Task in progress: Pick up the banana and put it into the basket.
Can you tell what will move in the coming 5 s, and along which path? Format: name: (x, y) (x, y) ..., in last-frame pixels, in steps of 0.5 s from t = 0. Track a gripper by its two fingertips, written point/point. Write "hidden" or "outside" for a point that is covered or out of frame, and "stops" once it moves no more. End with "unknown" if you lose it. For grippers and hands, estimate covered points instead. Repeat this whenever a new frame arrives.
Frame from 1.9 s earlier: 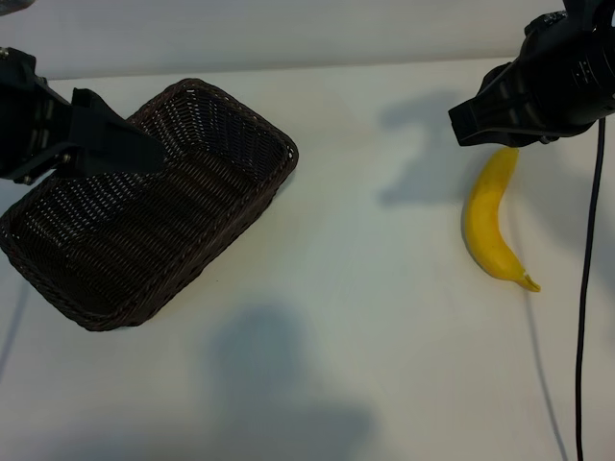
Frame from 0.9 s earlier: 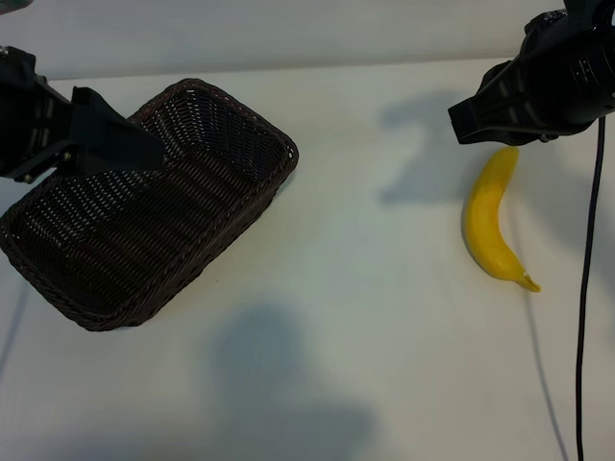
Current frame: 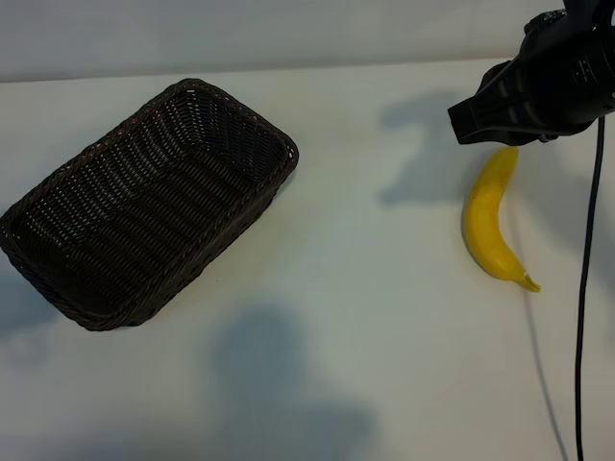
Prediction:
dark brown wicker basket: (150, 206) (150, 206) (150, 206) (150, 206) (150, 205) (151, 205) (152, 205) (179, 203) (199, 203) (256, 218) (258, 215)
robot's left gripper: outside outside outside outside/(13, 272) (4, 283)/(40, 258) (24, 286)/(57, 261) (39, 272)/(51, 262) (48, 206)/(61, 198) (70, 202)/(83, 198) (149, 215)/(161, 212) (149, 213)/(163, 209)

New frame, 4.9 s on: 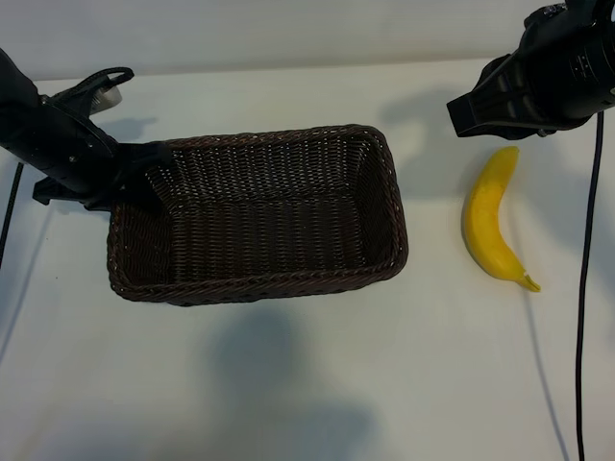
yellow banana: (491, 222) (491, 222) (491, 222) (491, 222) (491, 222) (491, 222) (491, 222) (492, 219) (465, 180) (439, 141) (357, 152)
robot's left gripper: (150, 212)/(162, 209) (137, 209)/(172, 197) (24, 142)/(70, 132) (86, 201)/(123, 189) (86, 193)/(124, 182) (89, 186)/(127, 174) (90, 184)/(127, 171) (89, 160)/(126, 147) (89, 160)/(126, 147) (86, 170)/(123, 157) (86, 168)/(123, 156)
robot's right gripper: (458, 123)/(478, 116) (458, 123)/(478, 116) (456, 122)/(476, 115) (454, 121)/(474, 115) (500, 154)/(543, 137) (458, 198)/(500, 188) (463, 211)/(504, 203) (464, 216)/(504, 211) (478, 217)/(509, 212) (470, 113)/(505, 110) (329, 160)/(361, 149)

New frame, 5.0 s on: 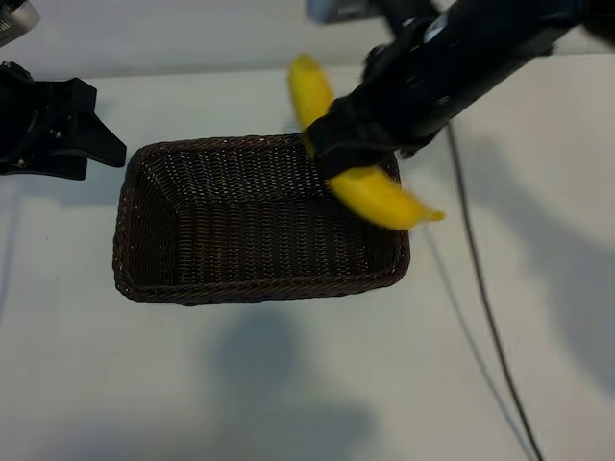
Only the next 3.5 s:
yellow banana: (346, 158) (318, 203) (310, 227) (309, 217) (307, 207) (306, 199) stops
robot's left gripper: (86, 168)/(123, 156) (85, 168)/(123, 156) (85, 168)/(123, 156) (93, 171)/(129, 159) (134, 165)/(166, 151) stops
robot's right gripper: (322, 165)/(353, 154) (287, 218)/(316, 206) (279, 198)/(321, 181) (364, 127)/(400, 109) (401, 151)/(434, 131) (398, 164)/(431, 144) (387, 160)/(420, 142) (382, 158)/(415, 141)

